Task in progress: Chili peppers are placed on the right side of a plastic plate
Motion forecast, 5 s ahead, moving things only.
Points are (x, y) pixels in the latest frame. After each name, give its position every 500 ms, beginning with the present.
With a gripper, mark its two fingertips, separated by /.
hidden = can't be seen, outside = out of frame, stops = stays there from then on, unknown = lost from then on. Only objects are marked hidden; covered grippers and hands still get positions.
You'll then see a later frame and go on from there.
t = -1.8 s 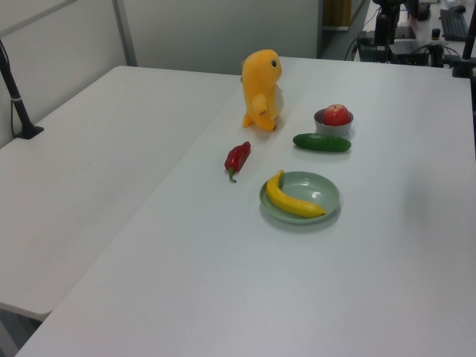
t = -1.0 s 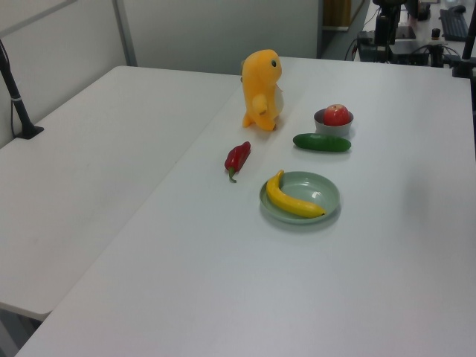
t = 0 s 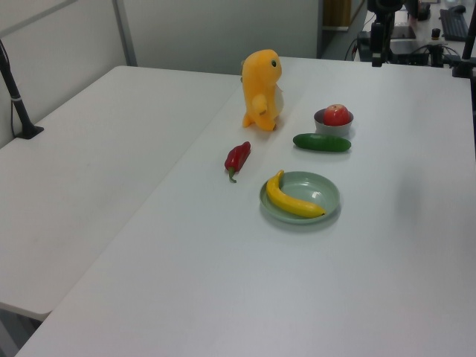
gripper: (386, 51)/(378, 66) (372, 59)/(365, 75) (345, 61)/(330, 75) (321, 73)/(295, 81) (301, 87)/(271, 87) (279, 112)/(250, 105) (262, 129)/(235, 119) (261, 145)/(234, 135) (262, 155)/(235, 146) (258, 155)/(235, 148) (258, 157)/(232, 150)

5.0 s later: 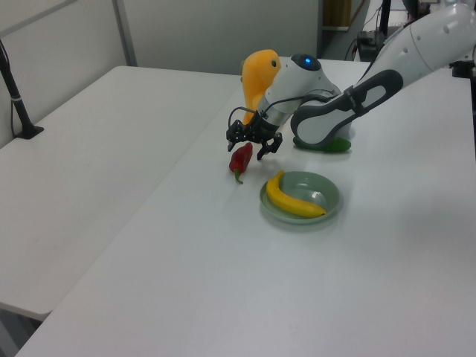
red chili pepper: (241, 160) (243, 159) (240, 149) (243, 134) (253, 127) (262, 148) (273, 160) (290, 136) (314, 131) (318, 147) (316, 157)
gripper: (258, 157)/(232, 149) (250, 159)/(235, 155) (246, 154)/(233, 150) (248, 134)/(234, 130) (259, 123)/(244, 122) (263, 140)/(250, 144) (274, 163)/(263, 171) (289, 132)/(284, 140) (315, 128)/(313, 136) (321, 146)/(318, 155) (316, 157)/(313, 166)

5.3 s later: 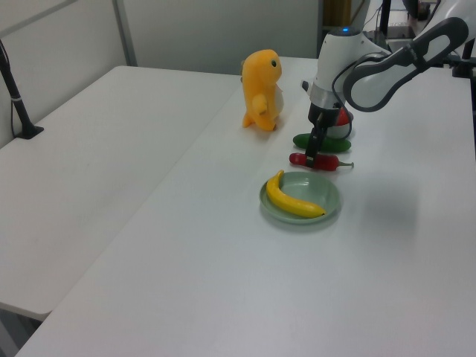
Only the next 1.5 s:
gripper: (316, 152)/(310, 165) (318, 135)/(310, 151) (337, 96)/(328, 111) (371, 59)/(361, 74)

